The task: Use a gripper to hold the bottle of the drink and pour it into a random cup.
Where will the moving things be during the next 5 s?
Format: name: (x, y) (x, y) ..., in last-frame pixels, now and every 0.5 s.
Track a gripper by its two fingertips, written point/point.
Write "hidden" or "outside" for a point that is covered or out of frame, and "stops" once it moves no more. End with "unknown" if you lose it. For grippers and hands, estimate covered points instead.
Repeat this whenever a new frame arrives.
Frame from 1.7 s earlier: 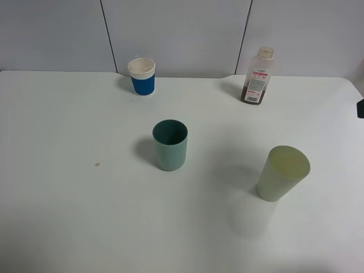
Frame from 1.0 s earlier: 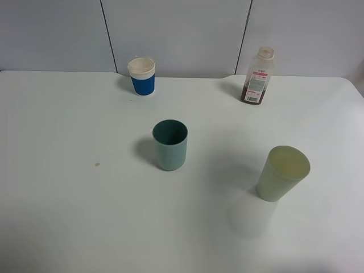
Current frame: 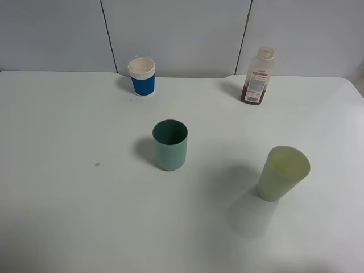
black robot gripper: outside outside outside outside outside outside (318, 85)/(324, 73) (311, 90)/(319, 78) (302, 97)/(313, 85) (293, 96)/(307, 84) (286, 85)/(301, 72)

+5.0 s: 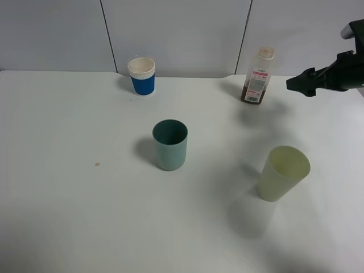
clear plastic bottle of brown drink: (258, 77) (258, 77) (258, 77) (258, 77) (258, 77) (260, 69) (263, 53) (266, 38) (281, 22) (284, 37) (282, 58)
black robot gripper: (287, 85)/(302, 72) (280, 87)/(295, 75) (273, 89)/(288, 78) (260, 93)/(279, 76) (248, 95)/(264, 75) (243, 87)/(257, 69) (247, 69)/(260, 53) (250, 51)/(262, 38) (264, 32)/(276, 24) (267, 50)/(279, 40) (264, 74)/(277, 62)

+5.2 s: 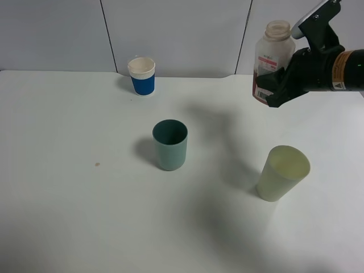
clear plastic bottle of brown drink: (273, 64) (258, 71) (244, 54) (212, 79) (207, 90) (204, 91) (204, 92) (203, 92) (203, 92) (203, 88) (198, 79)
black robot gripper: (257, 81)/(272, 68) (246, 90)/(263, 74) (234, 73)/(254, 60) (209, 97)/(227, 76) (208, 106)/(222, 79) (208, 108)/(214, 77) (209, 109)/(212, 76) (210, 109)/(210, 76) (212, 108)/(208, 75) (213, 104)/(205, 72) (210, 96)/(201, 63)

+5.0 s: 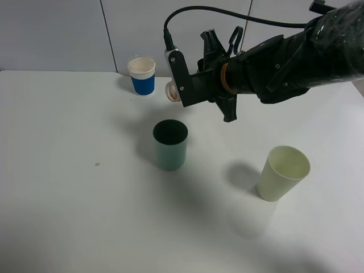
clear plastic bottle of brown drink: (198, 79) (198, 81) (195, 82) (194, 85) (194, 87) (194, 88) (194, 89) (195, 89) (195, 89) (195, 87) (193, 85)
black robot gripper: (210, 96)/(201, 63) (210, 96)/(200, 65) (210, 97)/(196, 67) (210, 96)/(193, 71) (211, 96)/(192, 73) (211, 96)/(192, 73) (212, 95)/(191, 74) (212, 94)/(191, 75) (212, 94)/(191, 74) (213, 92)/(192, 72) (211, 90)/(190, 71)

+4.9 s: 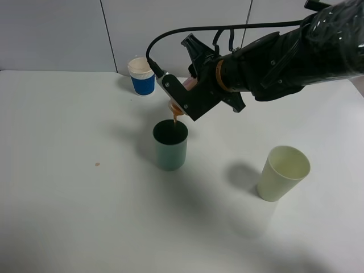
clear plastic bottle of brown drink: (193, 84) (194, 87) (193, 88) (191, 88) (189, 86) (187, 84) (187, 86) (187, 87) (180, 84) (176, 86) (174, 86)
black robot gripper: (211, 90)/(191, 70) (212, 89)/(189, 73) (211, 90)/(188, 75) (210, 90)/(187, 75) (208, 88)/(184, 73) (206, 86)/(182, 71) (206, 85)/(181, 73) (206, 84)/(181, 73) (199, 81)/(174, 70) (195, 81)/(169, 73) (193, 78)/(166, 72)

